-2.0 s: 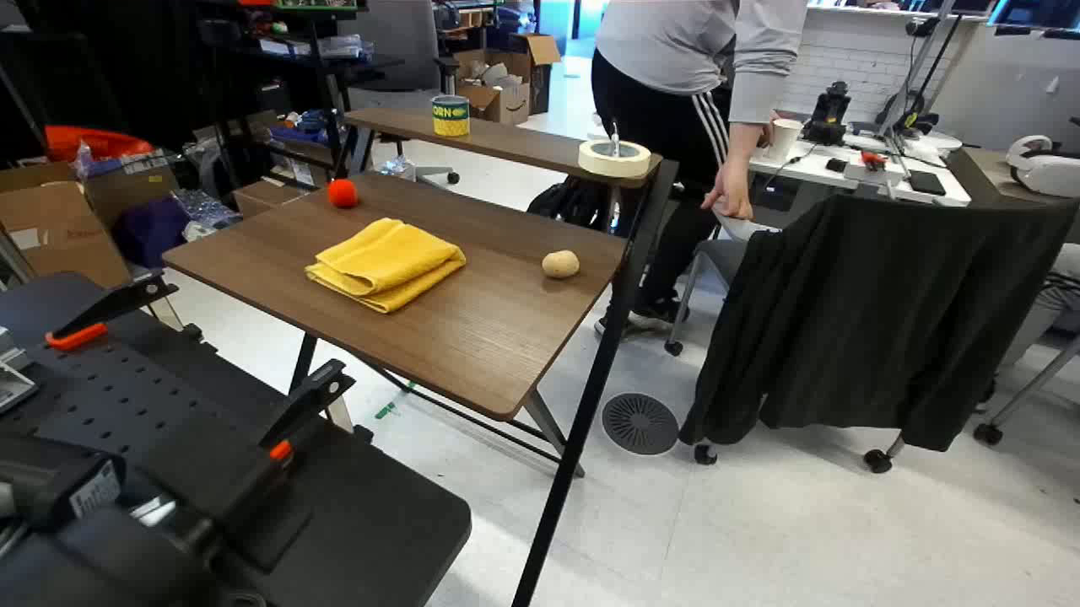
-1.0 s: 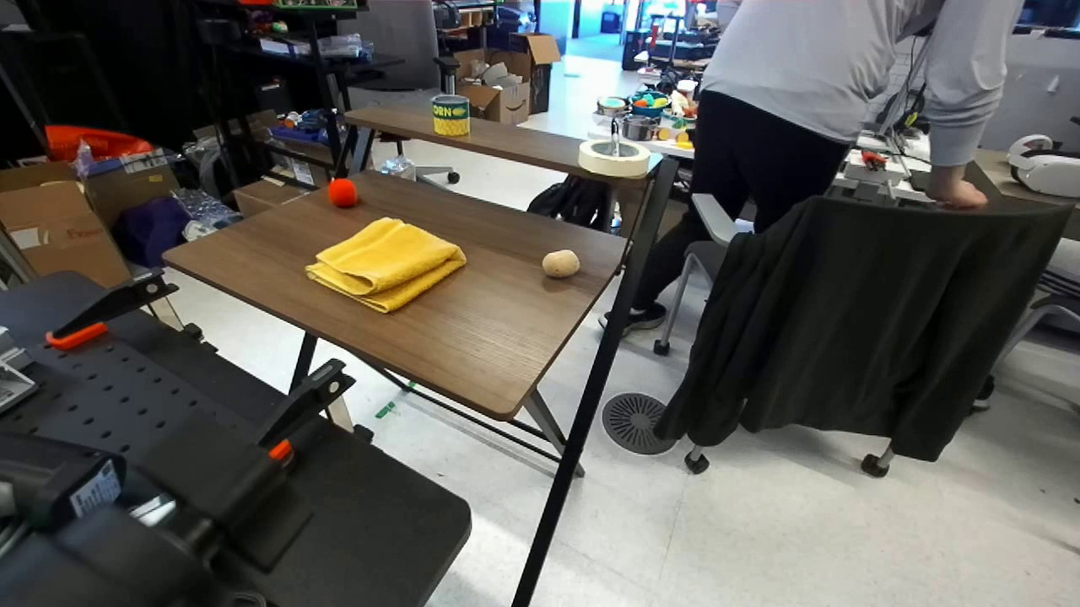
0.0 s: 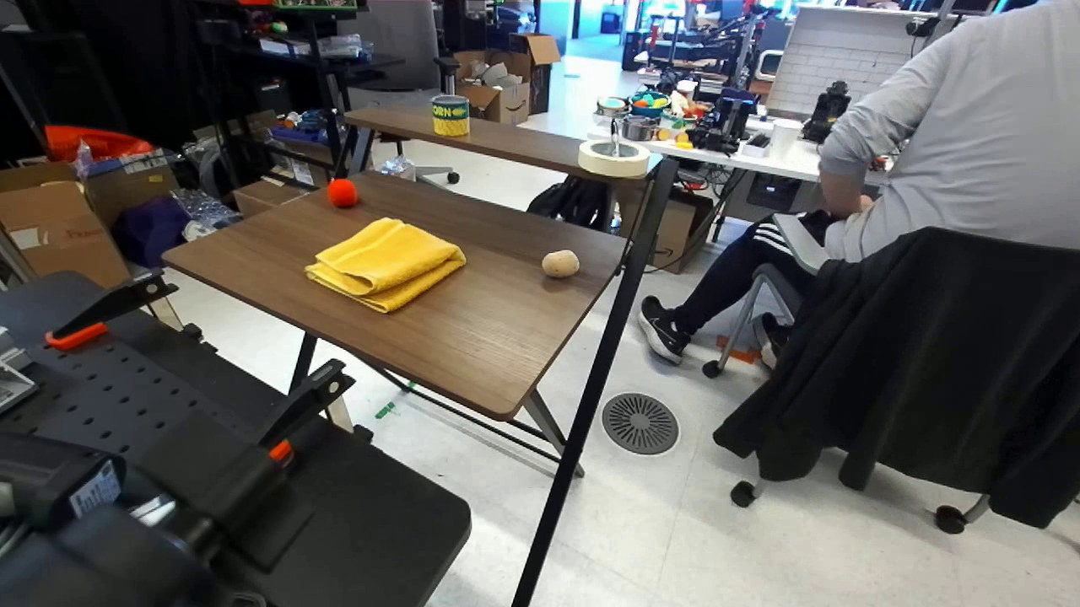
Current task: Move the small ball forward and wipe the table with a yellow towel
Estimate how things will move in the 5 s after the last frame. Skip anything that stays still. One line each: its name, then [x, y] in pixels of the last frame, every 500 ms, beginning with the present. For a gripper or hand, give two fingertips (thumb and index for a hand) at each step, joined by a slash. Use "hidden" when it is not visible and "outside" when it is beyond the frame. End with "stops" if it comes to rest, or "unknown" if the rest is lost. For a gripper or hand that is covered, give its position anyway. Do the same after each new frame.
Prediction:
beige potato-like ball: [560, 263] [560, 263] [560, 263] [560, 263] [560, 263] [560, 263] [559, 260] [556, 255] [543, 242] [524, 227] [484, 236]
office chair draped with black jacket: [920, 371] [943, 384] [966, 395] [975, 401] [983, 406] [977, 402] [955, 388] [930, 370] [921, 364] stops
hand on the left: [866, 199]/[871, 209] [877, 215]/[871, 222] [885, 220]/[878, 230] [887, 222]/[879, 232] [888, 223]/[879, 234] [872, 220]/[864, 230] outside outside outside [791, 194]/[781, 206] [789, 193]/[779, 205]
hand on the right: outside outside outside outside [942, 94]/[931, 106] [886, 105]/[874, 118] [838, 115]/[824, 130] [830, 118]/[816, 136] [829, 120]/[815, 139] [832, 120]/[817, 140] [838, 123]/[825, 141]
gripper: [478, 52]/[460, 46] [522, 130]/[508, 99] [547, 218]/[542, 185] [568, 236]/[548, 206] [598, 257]/[556, 232] [588, 255]/[549, 228] [580, 263]/[551, 235] [557, 272]/[536, 245] [561, 267]/[550, 252] [544, 254]/[540, 249] [477, 220]/[471, 216]

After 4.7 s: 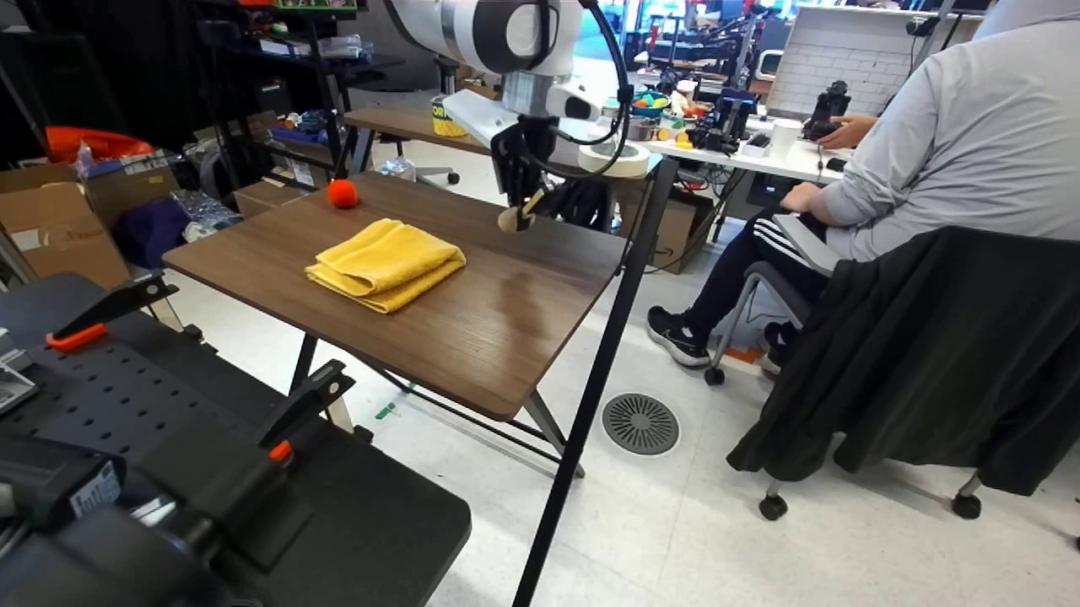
beige potato-like ball: [515, 219] [457, 250] [438, 264] [487, 285] [503, 331] [496, 347] [499, 367] stops
hand on the left: [791, 194]/[781, 206] [787, 192]/[776, 204] [783, 191]/[773, 202] [821, 163]/[812, 167] [867, 130]/[861, 123] [866, 132]/[861, 125] outside outside outside outside outside
hand on the right: [834, 120]/[818, 140] [842, 127]/[831, 142] [847, 132]/[838, 145] [864, 129]/[854, 138] [888, 127]/[877, 127] [886, 130]/[876, 129] [859, 134]/[849, 140] [852, 134]/[840, 144] [852, 133]/[839, 145] [853, 132]/[840, 143] outside
gripper: [522, 231]/[517, 226] [435, 241]/[428, 237] [446, 276]/[437, 272] [527, 292]/[517, 287] [516, 344]/[508, 337] [509, 361]/[494, 350] [511, 349]/[473, 321] [494, 264]/[453, 231] [476, 239]/[434, 206] stops

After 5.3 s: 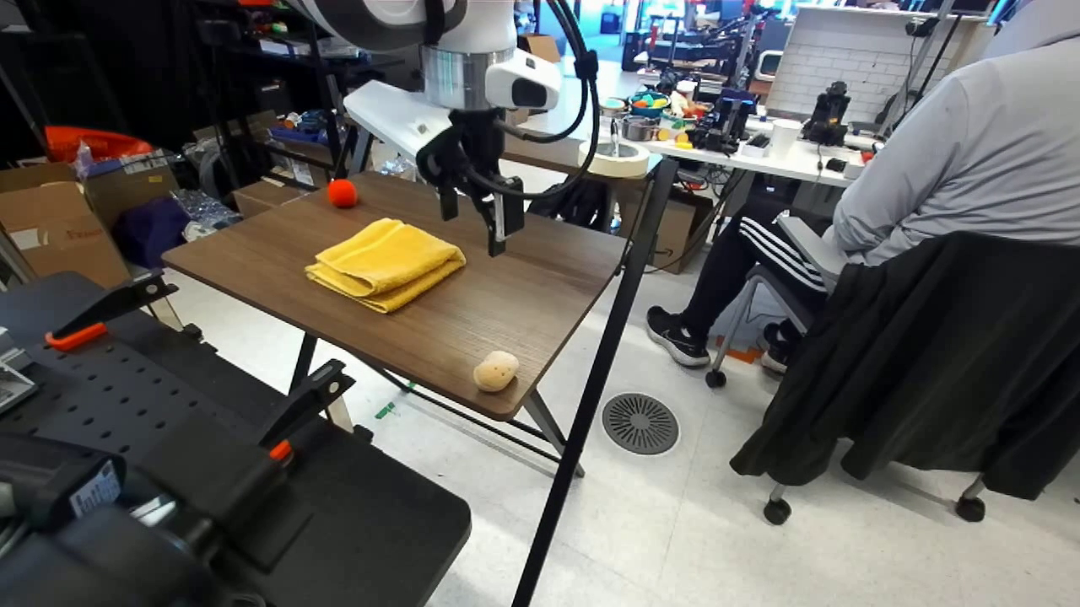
yellow towel: [386, 263] [386, 263] [386, 263] [386, 263] [386, 265] [384, 268] [314, 266] [274, 262] [337, 280] [416, 318] [466, 321]
gripper: [495, 253]/[452, 221] [436, 253]/[395, 222] [411, 239]/[369, 211] [407, 241]/[365, 213] [409, 264]/[371, 241] [416, 285]/[380, 262] [351, 280]/[308, 262] [276, 267]/[225, 256] [407, 285]/[363, 273] [521, 343]/[470, 326] [419, 311]/[370, 297]

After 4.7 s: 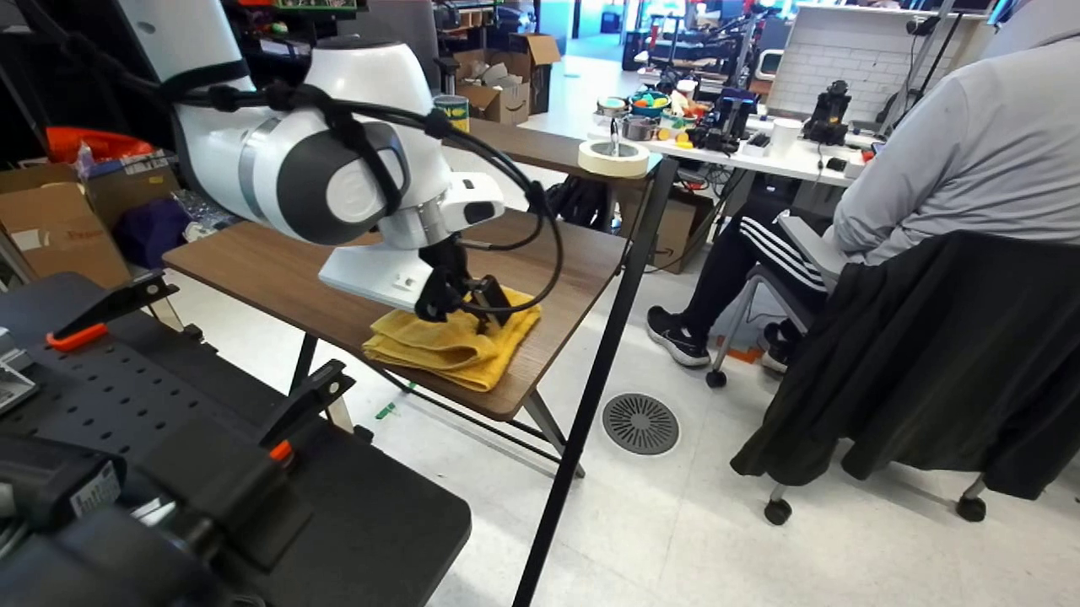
beige potato-like ball: hidden hidden [729, 432] [754, 417] stops
yellow towel: [452, 336] [478, 309] [505, 282] [538, 271] [436, 236] [416, 239] [457, 268] [427, 270] [397, 271] stops
gripper: [490, 339]/[437, 323] [415, 283]/[373, 265] [532, 281]/[498, 258] [570, 271]/[537, 248] [452, 231]/[424, 212] [415, 234]/[389, 216] [487, 280]/[455, 261] [426, 259]/[383, 246] [363, 158]/[316, 148] [332, 169]/[285, 154] [344, 185]/[299, 169]

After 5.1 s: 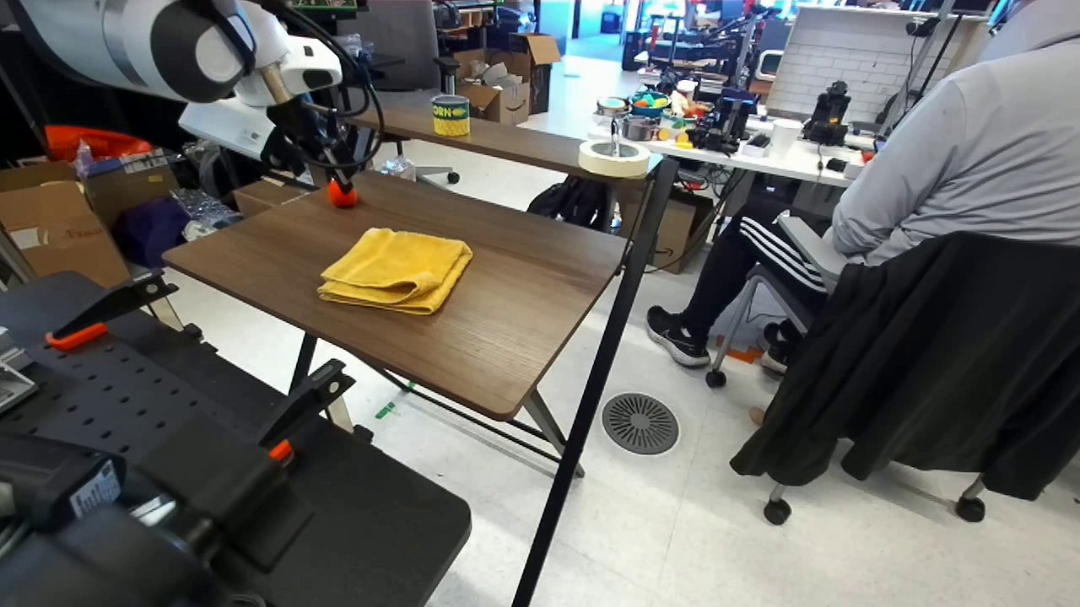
red plush radish with green leaves: [343, 192] [343, 192] [346, 191] [335, 187] [331, 183] [330, 180] [342, 180] [389, 172] [492, 202] [514, 237] [501, 269]
hand on the left: outside outside outside outside outside outside [822, 185]/[803, 182] [950, 77]/[952, 62] outside outside [925, 81]/[923, 69]
gripper: [348, 190]/[304, 174] [369, 205]/[329, 189] [375, 200]/[336, 184] [341, 191]/[303, 176] [337, 200]/[301, 184] [336, 194]/[312, 183] [339, 191]/[330, 187] [385, 183]/[378, 179] [493, 206]/[486, 202] [491, 283]/[486, 279] [474, 294]/[470, 289]

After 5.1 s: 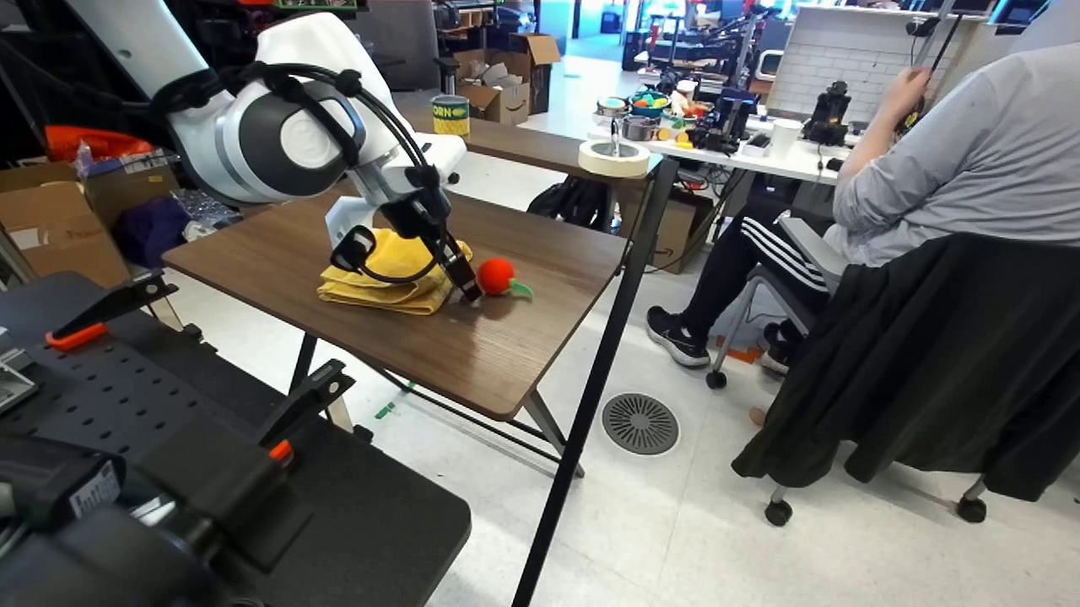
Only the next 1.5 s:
yellow towel: [397, 271] [381, 266] [346, 259] [340, 258]
red plush radish with green leaves: [498, 278] [596, 233] [580, 353] [605, 373]
hand on the left: [925, 81]/[923, 69] [821, 172]/[808, 180] [797, 191]/[783, 202] [799, 192]/[786, 204]
gripper: [475, 296]/[469, 289] [458, 276]/[442, 256] [385, 242]/[363, 216] [376, 242]/[355, 215]

